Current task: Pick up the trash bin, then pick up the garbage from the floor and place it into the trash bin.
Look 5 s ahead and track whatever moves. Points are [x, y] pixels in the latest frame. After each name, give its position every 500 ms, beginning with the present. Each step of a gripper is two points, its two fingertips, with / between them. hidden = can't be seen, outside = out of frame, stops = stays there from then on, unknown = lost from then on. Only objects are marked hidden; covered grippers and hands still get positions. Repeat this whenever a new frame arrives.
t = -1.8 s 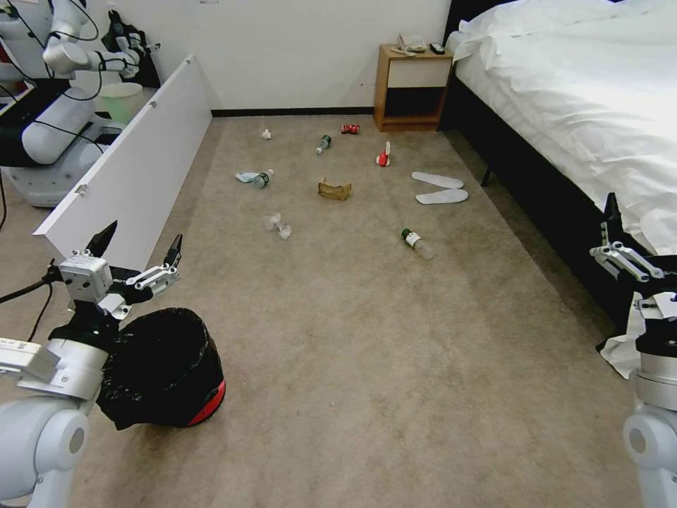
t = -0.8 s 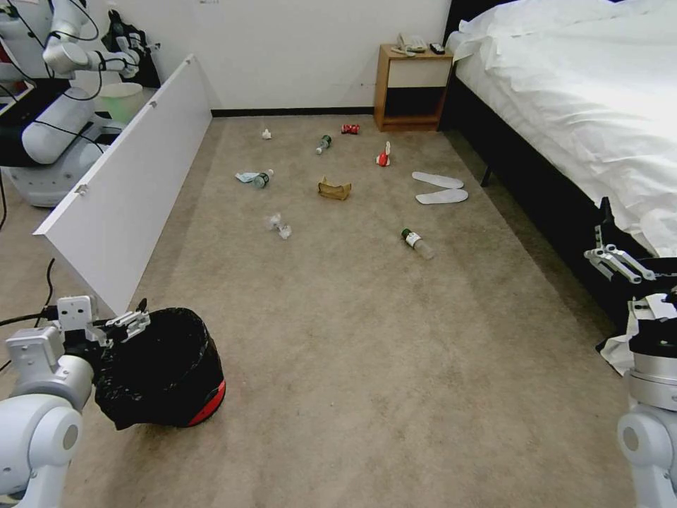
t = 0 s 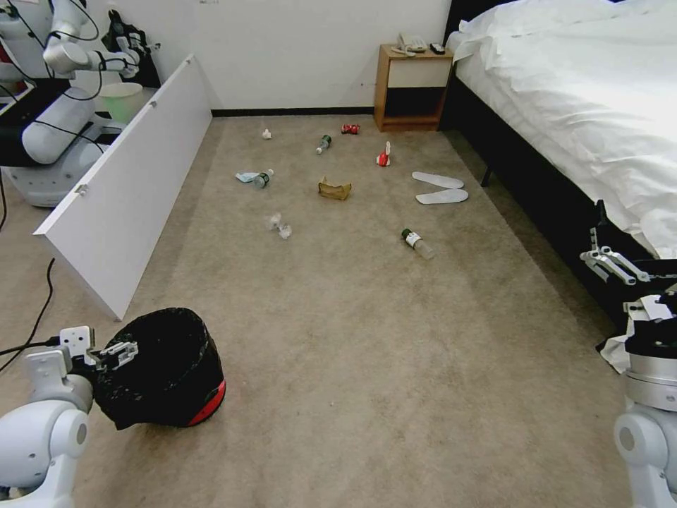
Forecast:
red trash bin with black liner: [162, 367] [162, 367] [162, 367] [162, 368] [163, 368] [166, 365] [177, 352] [191, 308] [206, 299] stops
robot's left gripper: [73, 346]/[131, 337] [75, 364]/[131, 352] [78, 371]/[132, 358] [87, 374]/[128, 364] [105, 372]/[116, 369] [110, 369]/[118, 367] [131, 324]/[133, 324] [137, 281]/[139, 281] [152, 270]/[155, 269] stops
robot's right gripper: outside/[602, 207] outside/[602, 207] outside/[601, 207] outside/[599, 208] outside/[597, 207] outside/[597, 208] outside/[594, 209] outside/[606, 208] outside/[635, 204] stops

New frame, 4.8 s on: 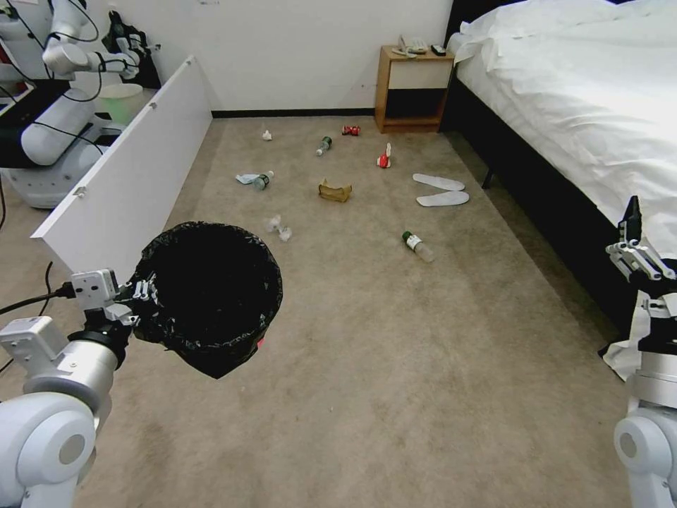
clear bottle with green cap and white label: [418, 247] [422, 262] [427, 280] [433, 298] [439, 322] [450, 357] [462, 395] [475, 434] [472, 433] stops
robot's right gripper: outside/[635, 203] outside/[637, 201] outside/[637, 200] outside/[636, 199] outside/[636, 199] outside/[632, 199] outside/[628, 199] outside/[624, 200] stops

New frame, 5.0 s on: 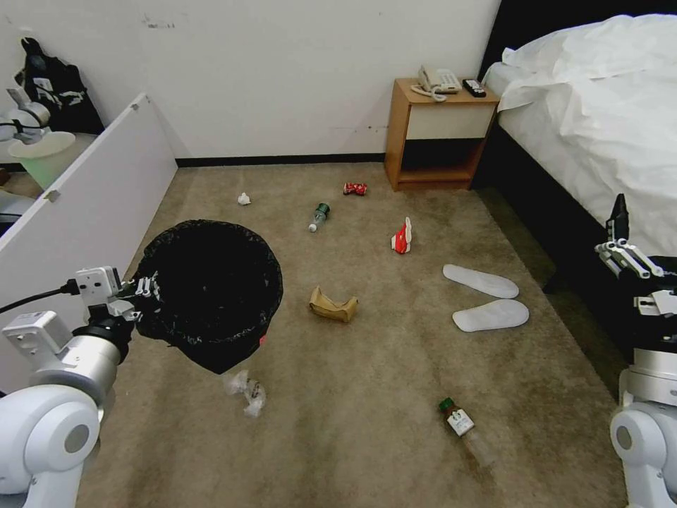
red trash bin with black liner: [208, 294] [207, 293] [204, 294] [201, 299] [201, 304] [203, 308] [204, 312] [205, 316] stops
robot's left gripper: [154, 265]/[156, 265] [153, 263]/[155, 262] [151, 264]/[153, 264] [149, 272]/[151, 271] [153, 279]/[155, 279] [154, 283]/[156, 283] [156, 285]/[158, 285] [157, 288]/[159, 287] [160, 291]/[162, 290] stops
robot's right gripper: outside/[622, 201] outside/[631, 204] [637, 248]/[575, 247] [578, 328]/[528, 332] [558, 379]/[514, 384] [524, 403]/[486, 415] [507, 409]/[476, 429] [502, 418]/[472, 438] [500, 424]/[470, 442] [497, 418]/[468, 436] [482, 413]/[454, 431]

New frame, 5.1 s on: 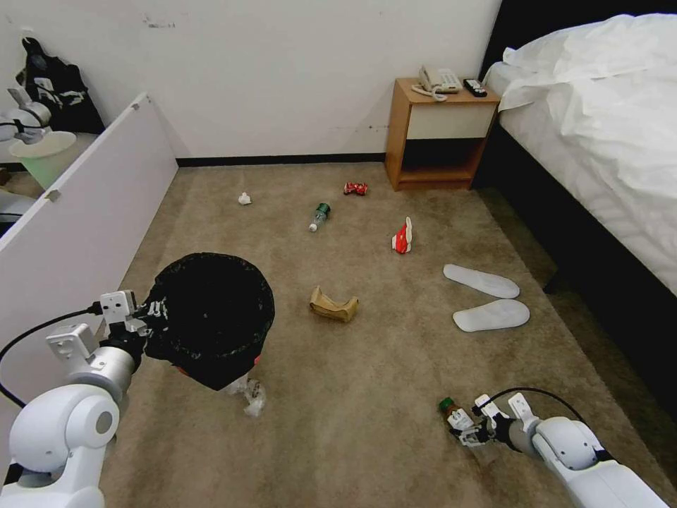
red trash bin with black liner: [208, 320] [210, 321] [212, 322] [214, 323] [222, 322] [237, 324] [268, 335] [315, 340] [362, 354] [410, 369] [440, 380]
clear bottle with green cap and white label: [469, 432] [469, 432] [471, 429] [478, 424] [502, 399] [510, 335] [486, 284] [472, 257] [448, 274] [424, 291] [408, 307]
robot's left gripper: [163, 292]/[165, 292] [165, 293]/[167, 293] [166, 295]/[168, 294] [167, 294]/[169, 294] [177, 295]/[179, 294] [189, 291]/[191, 291] [230, 302]/[232, 302] [288, 295]/[289, 295] [362, 308]/[364, 309] [399, 321]/[400, 321] [410, 328]/[411, 329]
robot's right gripper: [480, 412]/[453, 431] [478, 414]/[452, 432] [471, 419]/[456, 430] [475, 424]/[462, 433] [496, 392]/[487, 397] [507, 324]/[496, 330] [477, 269]/[466, 279] [466, 229]/[455, 244] [440, 241]/[431, 258] [406, 270]/[399, 287] [395, 293]/[388, 309]

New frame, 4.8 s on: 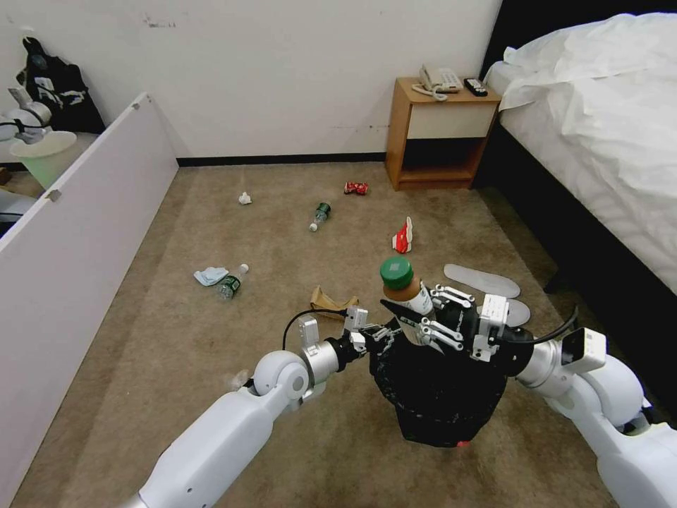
red trash bin with black liner: [438, 378] [444, 384] [438, 384] [415, 358] [378, 311] [341, 280] [319, 262] [297, 244] [293, 237] [292, 234] [292, 230]
clear bottle with green cap and white label: [409, 302] [406, 315] [431, 396] [409, 371] [373, 323] [332, 291] [311, 274] [290, 257] [286, 252] [287, 249] [288, 246]
robot's left gripper: [408, 326]/[409, 326] [412, 332]/[413, 333] [408, 334]/[409, 334] [387, 316]/[388, 316] [339, 267]/[341, 267] [296, 241]/[298, 242] [258, 213]/[260, 213] [245, 209]/[247, 209] [236, 209]/[237, 209] [238, 206]/[240, 206] [241, 203]/[243, 203]
robot's right gripper: [396, 288]/[389, 305] [401, 283]/[388, 316] [420, 267]/[397, 320] [449, 240]/[422, 296] [485, 215]/[447, 255] [518, 204]/[470, 230] [530, 216]/[478, 230] [547, 217]/[492, 227] [534, 222]/[481, 235] [530, 223]/[478, 237] [525, 220]/[474, 237]

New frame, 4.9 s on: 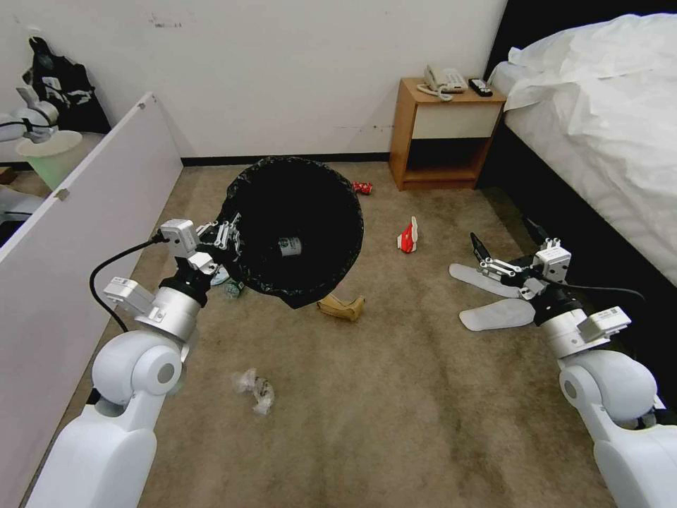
red trash bin with black liner: [292, 231] [294, 228] [295, 225] [298, 225] [299, 224] [301, 224] [301, 223] [301, 223] [302, 223] [304, 224] [308, 227]
clear bottle with green cap and white label: [288, 247] [289, 245] [291, 243] [294, 243] [296, 242] [299, 242] [299, 242] [300, 241] [301, 242] [303, 243] [307, 245]
robot's left gripper: [240, 203]/[242, 203] [243, 202]/[245, 202] [243, 200]/[245, 200] [246, 200]/[248, 200] [247, 199]/[249, 199] [247, 200]/[249, 200] [246, 199]/[248, 199] [246, 198]/[247, 198] [249, 198]/[251, 198] [250, 199]/[251, 199] [256, 202]/[258, 202]
robot's right gripper: [526, 220]/[474, 236] [523, 221]/[472, 237] [525, 219]/[473, 235] [522, 220]/[471, 237] [513, 220]/[463, 239] [484, 225]/[439, 245] [467, 230]/[425, 252] [464, 228]/[423, 251] [460, 229]/[420, 252] [456, 231]/[416, 255] [415, 259]/[384, 285]

